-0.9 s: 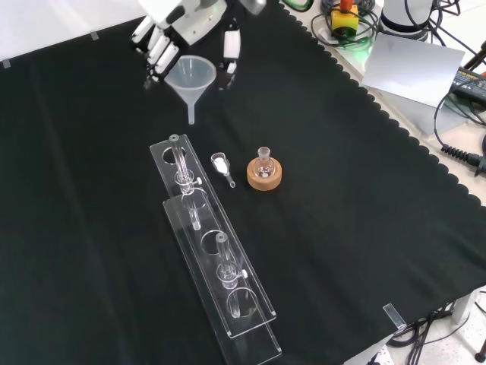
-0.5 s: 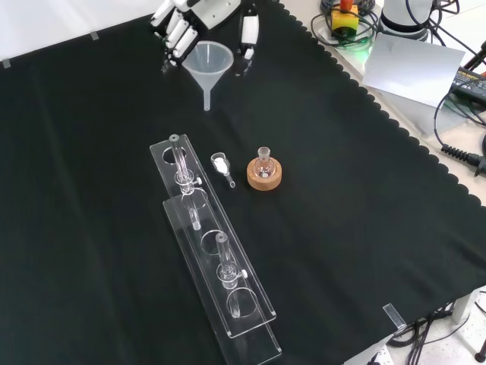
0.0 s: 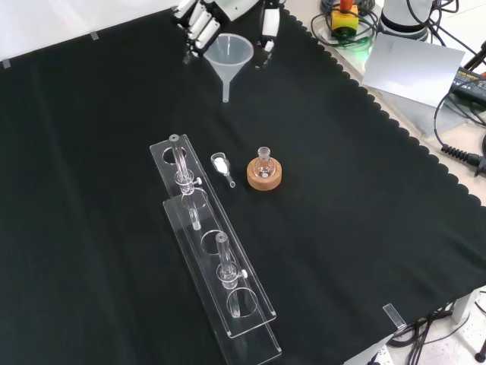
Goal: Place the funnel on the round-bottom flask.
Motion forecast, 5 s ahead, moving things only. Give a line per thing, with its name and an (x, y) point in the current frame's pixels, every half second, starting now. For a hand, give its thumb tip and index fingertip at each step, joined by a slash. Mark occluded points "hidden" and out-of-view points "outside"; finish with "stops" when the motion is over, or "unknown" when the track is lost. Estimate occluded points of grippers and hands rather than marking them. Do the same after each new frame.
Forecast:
translucent plastic funnel: (227, 59) (242, 72) (253, 87) (258, 91) (259, 92) (257, 96) (263, 106) (264, 112) (263, 115) (266, 119) (267, 121)
white five-fingered robot hand: (259, 65)/(188, 60) (271, 77)/(205, 74) (282, 91)/(219, 91) (287, 94)/(224, 96) (287, 96)/(225, 98) (284, 101)/(224, 102) (290, 110)/(230, 113) (291, 116)/(232, 121) (290, 118)/(231, 124) (292, 123)/(234, 128) (294, 125)/(235, 131)

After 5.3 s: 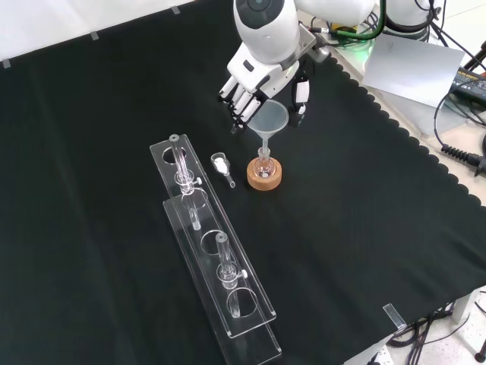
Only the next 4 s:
translucent plastic funnel: (267, 121) (266, 123) (266, 126) (267, 129) (267, 132) (267, 133) (264, 136) stops
white five-fingered robot hand: (294, 125)/(235, 131) (292, 126)/(234, 133) (292, 129)/(234, 137) (293, 132)/(235, 140) (294, 134)/(236, 143) (293, 135)/(236, 144) (291, 135)/(231, 145) (293, 131)/(231, 140) (291, 120)/(231, 126)

